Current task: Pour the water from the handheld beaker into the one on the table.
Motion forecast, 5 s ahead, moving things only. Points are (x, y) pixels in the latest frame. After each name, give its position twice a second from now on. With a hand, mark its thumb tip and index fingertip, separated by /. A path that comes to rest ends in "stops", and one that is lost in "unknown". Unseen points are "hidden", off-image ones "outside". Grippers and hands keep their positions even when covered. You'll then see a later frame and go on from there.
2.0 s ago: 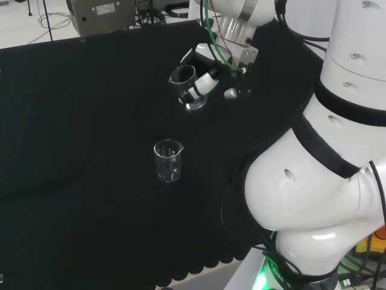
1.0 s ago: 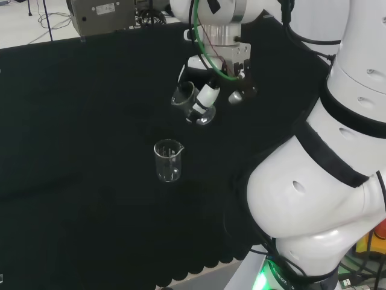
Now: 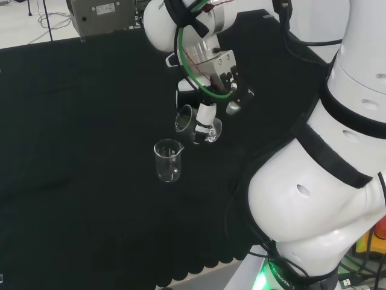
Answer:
clear glass beaker: (198, 124) (194, 124) (194, 130) (195, 135) (194, 133) (191, 132) (189, 132) stops
robot hand: (198, 143)/(183, 118) (194, 144)/(177, 120) (195, 149)/(178, 127) (197, 155)/(179, 133) (195, 153)/(178, 131) (192, 153)/(176, 131) (191, 152)/(175, 131) stops

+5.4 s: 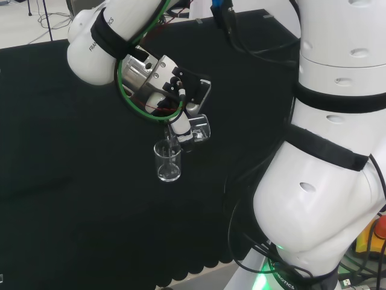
clear glass beaker: (188, 131) (188, 131) (188, 130) (187, 130) (188, 129) (189, 129) (190, 127) (186, 126) (182, 125) (179, 122) (176, 113)
robot hand: (189, 151)/(174, 132) (188, 151)/(174, 132) (188, 150)/(174, 132) (188, 150)/(174, 131) (188, 149)/(175, 130) (189, 149)/(176, 130) (191, 148)/(177, 129) (187, 146)/(172, 127) (184, 144)/(167, 125) (181, 141)/(163, 122) (179, 132)/(160, 110)

